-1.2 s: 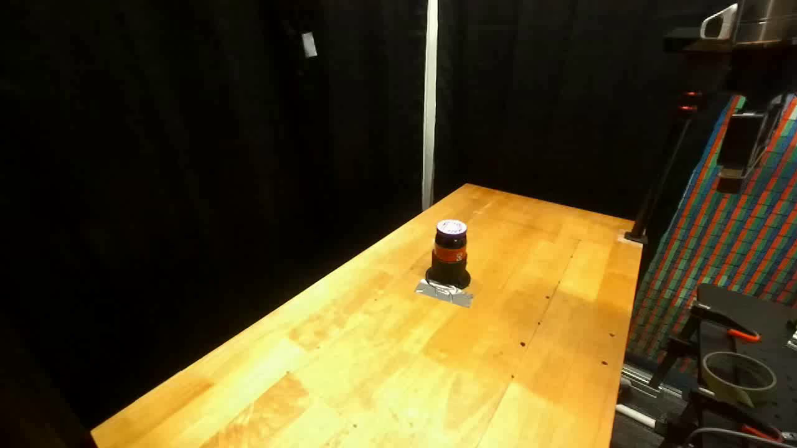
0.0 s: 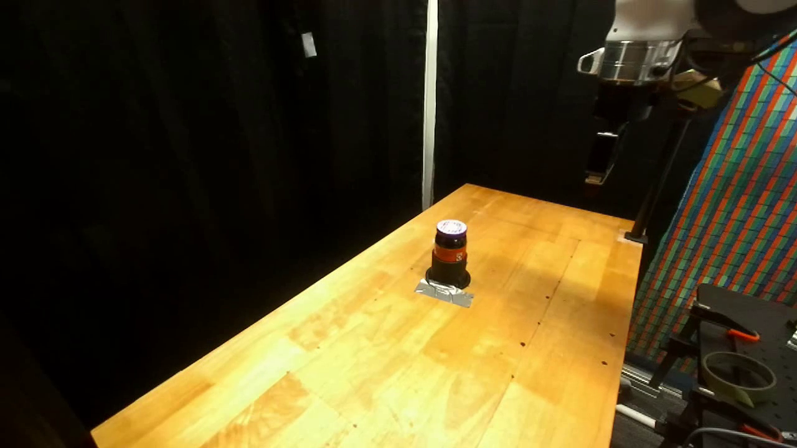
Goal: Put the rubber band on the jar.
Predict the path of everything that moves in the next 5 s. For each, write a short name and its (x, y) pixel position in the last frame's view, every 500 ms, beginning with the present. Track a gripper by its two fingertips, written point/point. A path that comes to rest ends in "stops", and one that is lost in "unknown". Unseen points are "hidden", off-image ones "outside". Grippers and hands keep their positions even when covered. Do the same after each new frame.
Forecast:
thin rubber band: (595, 175) (516, 204) (462, 224) (440, 226) (444, 232) (453, 235) (454, 238) (455, 241) (454, 242) (459, 240) (462, 238)
gripper: (600, 176)/(590, 193) (522, 203)/(507, 215) (471, 220)/(456, 236) (444, 218)/(429, 234) (454, 227)/(442, 245) (463, 231)/(456, 248) (467, 230)/(461, 248) (474, 232)/(467, 251) (469, 241)/(463, 257) (482, 253)/(480, 256) (495, 237)/(494, 242)

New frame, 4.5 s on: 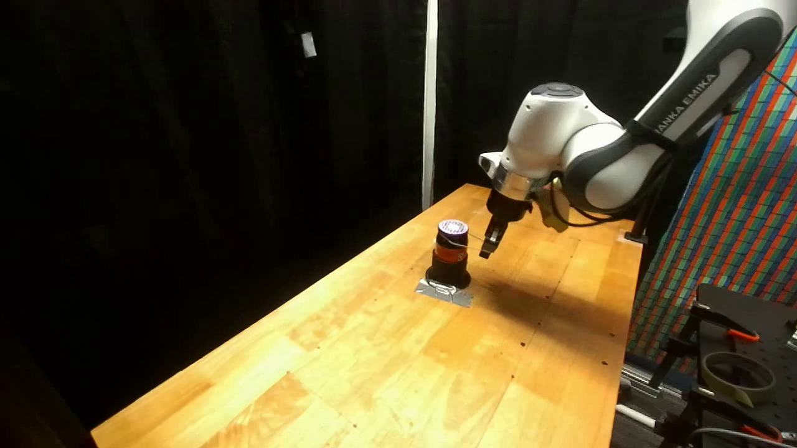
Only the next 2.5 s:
thin rubber band: (460, 240) (462, 238) (462, 239) (462, 241) (466, 232) (471, 222)
gripper: (484, 253)/(482, 256) (495, 235)/(494, 240) (487, 242)/(487, 246) (488, 247)/(487, 250) (462, 229)/(460, 232) (474, 206)/(472, 209)

